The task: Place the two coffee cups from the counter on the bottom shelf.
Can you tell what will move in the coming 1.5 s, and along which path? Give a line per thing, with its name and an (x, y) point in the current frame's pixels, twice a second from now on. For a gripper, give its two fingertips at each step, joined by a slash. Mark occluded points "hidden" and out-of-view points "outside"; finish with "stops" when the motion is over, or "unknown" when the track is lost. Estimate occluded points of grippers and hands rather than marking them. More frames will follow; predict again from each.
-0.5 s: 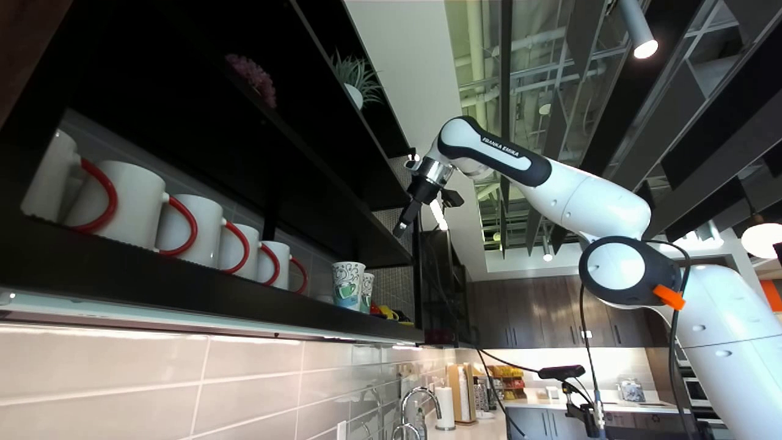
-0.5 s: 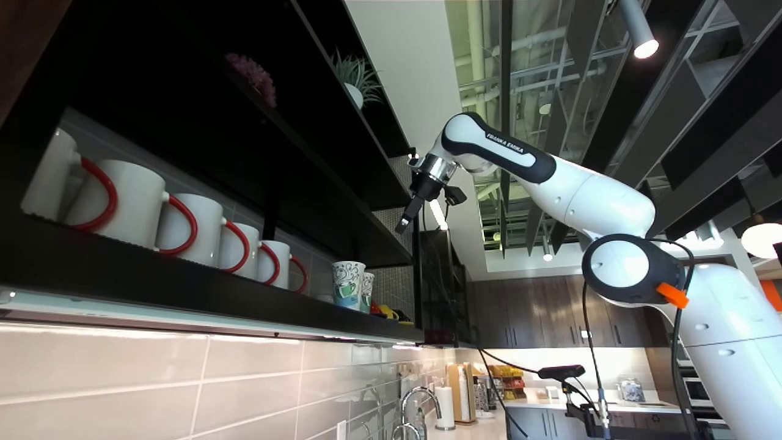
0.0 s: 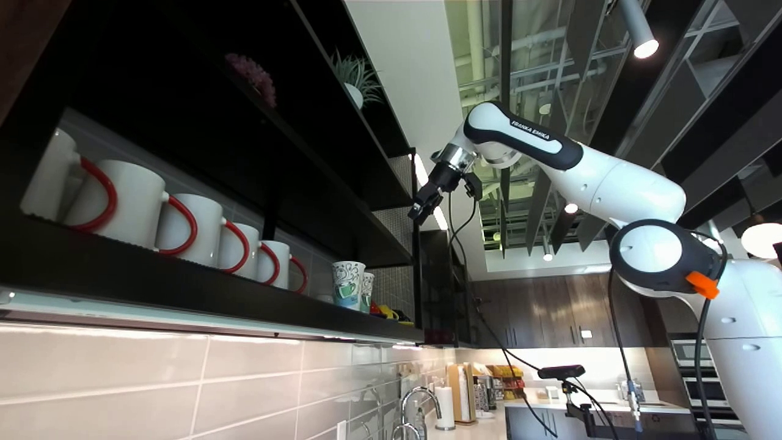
gripper: (419, 224)/(411, 219) (428, 231)/(419, 223) (437, 249)/(430, 242) (444, 271)/(439, 266)

